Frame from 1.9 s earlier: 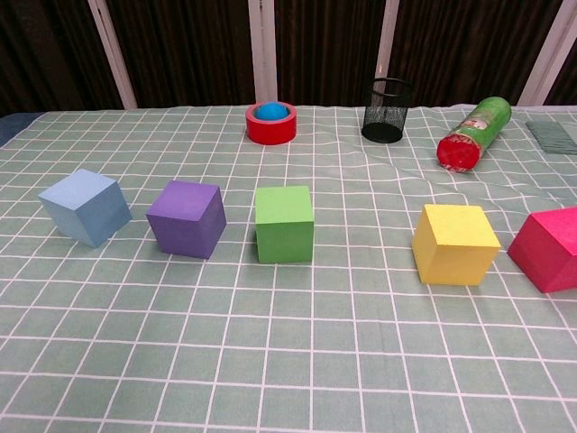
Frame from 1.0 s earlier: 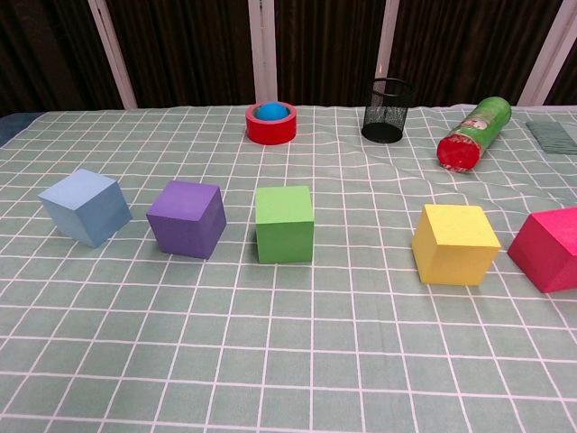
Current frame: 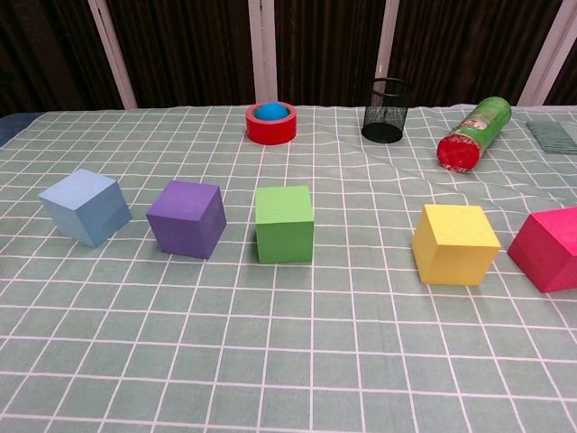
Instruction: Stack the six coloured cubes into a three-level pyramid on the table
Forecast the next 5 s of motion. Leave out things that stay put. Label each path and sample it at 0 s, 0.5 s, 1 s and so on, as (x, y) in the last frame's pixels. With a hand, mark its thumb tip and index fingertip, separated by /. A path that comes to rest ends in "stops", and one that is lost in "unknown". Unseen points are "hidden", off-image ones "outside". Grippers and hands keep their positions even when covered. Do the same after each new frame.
purple cube: (188, 218) (188, 218) (188, 218) (188, 218) (185, 217) (194, 217) (206, 221) (217, 223) (226, 226) (233, 225) (242, 222)
green cube: (284, 224) (284, 224) (284, 224) (284, 224) (284, 224) (284, 224) (284, 224) (284, 224) (286, 224) (290, 223) (300, 221)
left robot hand: outside (68, 195)/(132, 101) (143, 225)/(205, 144) (173, 235)/(230, 165) (177, 226)/(226, 162) (190, 225)/(232, 159) (205, 227)/(242, 161) (219, 231)/(253, 164) (230, 234)/(262, 168) (239, 234)/(269, 168) (248, 230)/(279, 165)

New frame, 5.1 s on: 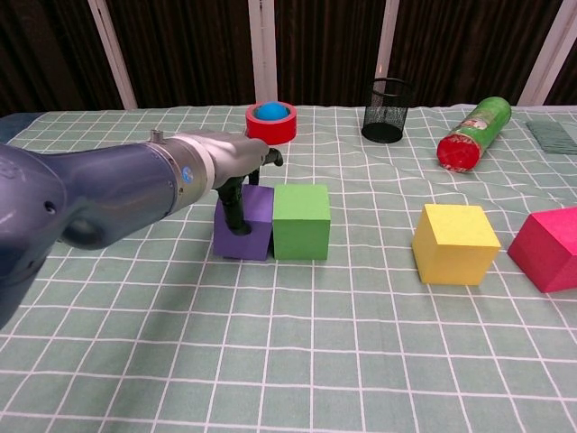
purple cube: (243, 222) (240, 222) (237, 222) (235, 220) (235, 220) (235, 221) (243, 220) (246, 222) (250, 222) (255, 222) (256, 221)
green cube: (301, 221) (303, 221) (303, 221) (303, 221) (303, 221) (303, 221) (303, 221) (303, 221) (307, 221) (312, 221) (313, 221)
left robot hand: (250, 230)/(280, 164) (246, 233)/(276, 166) (243, 236)/(272, 170) (238, 238)/(267, 172) (229, 242)/(262, 166) (230, 238)/(261, 167) (239, 238)/(268, 164) (243, 239)/(271, 165) (248, 239)/(274, 165) (252, 243)/(279, 167) (247, 248)/(275, 168)

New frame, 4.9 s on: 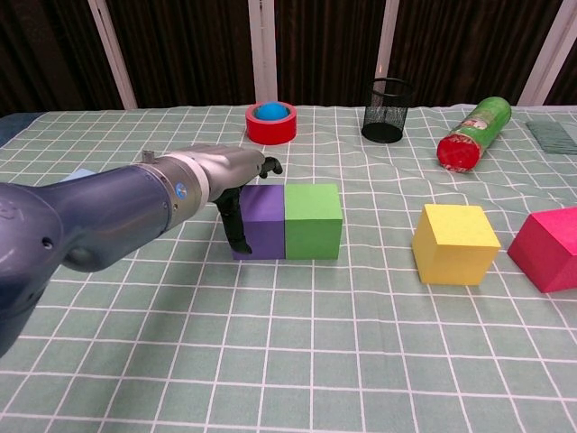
yellow cube: (453, 244) (453, 244) (453, 244) (453, 244) (453, 244) (453, 244) (453, 244) (453, 244) (448, 241) (429, 225) (412, 221)
left robot hand: (251, 252)/(279, 172) (220, 223)/(246, 137) (86, 181)/(112, 78) outside outside outside outside outside outside outside outside
right robot hand: outside outside outside outside (530, 245)/(481, 134) (493, 254)/(450, 154) (474, 262)/(438, 169) (467, 261)/(436, 175) (456, 253)/(429, 172) (438, 236)/(411, 156) (420, 232)/(389, 153)

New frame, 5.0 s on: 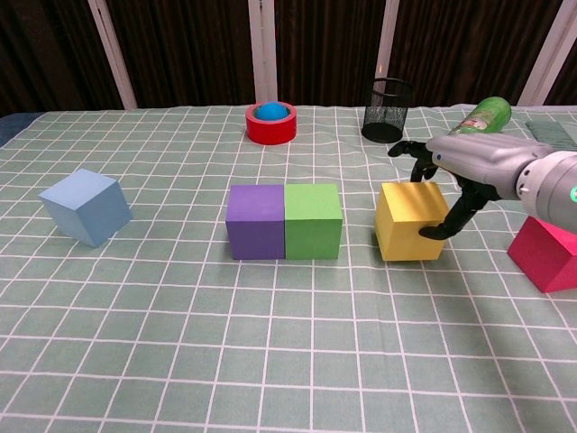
yellow cube: (412, 221) (397, 219) (382, 219) (373, 217) (372, 218) (373, 220) (368, 221) stops
right robot hand: (420, 232)/(389, 153) (404, 230)/(374, 152) (388, 229)/(359, 153) (377, 227)/(349, 153) (376, 227)/(349, 154) (376, 229)/(351, 156) (370, 231)/(346, 158) (367, 233)/(345, 159) (365, 234)/(343, 161) (367, 248)/(343, 170) (427, 263)/(388, 179)

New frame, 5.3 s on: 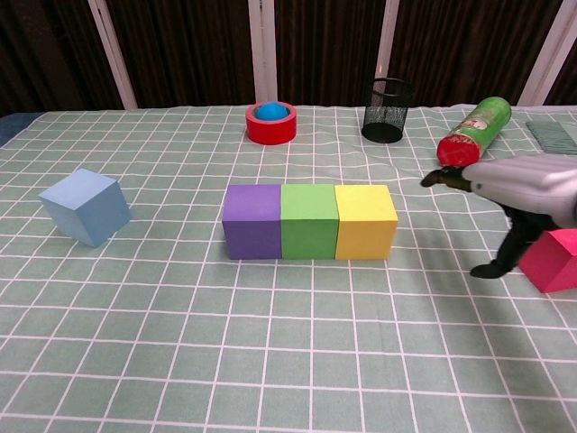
red cube: (556, 249) (556, 249) (556, 249) (556, 249) (556, 249) (556, 249) (555, 246) (553, 243) (553, 243) (552, 241) (551, 236)
right robot hand: (472, 272)/(422, 184) (575, 257)/(557, 159) outside (575, 271)/(558, 174) (575, 274)/(540, 181) (573, 275)/(519, 186) (556, 265)/(505, 178) (544, 259)/(499, 175) (558, 262)/(514, 178) (562, 256)/(520, 172) (558, 248)/(518, 163)

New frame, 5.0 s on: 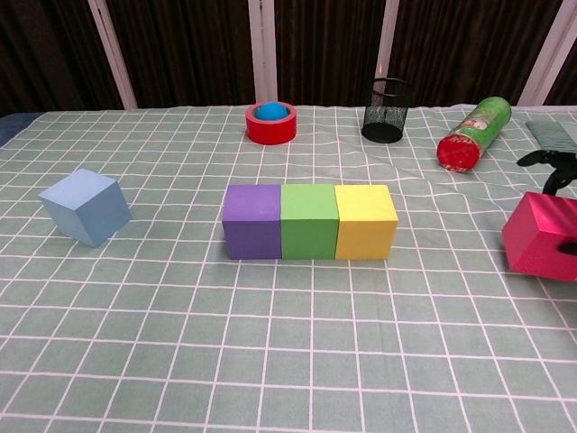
red cube: (551, 236) (509, 185) (434, 159) (394, 163) (378, 172) (358, 174) (340, 175) (329, 173) (329, 174) (332, 174) (336, 172)
right robot hand: (558, 248)/(518, 163) (519, 198)/(471, 106) (442, 171)/(391, 80) (397, 173)/(353, 85) (376, 180)/(343, 95) (353, 181)/(327, 98) (335, 183)/(305, 100) (324, 183)/(290, 100) (323, 183)/(290, 101) (327, 183)/(293, 101) (331, 182)/(297, 99)

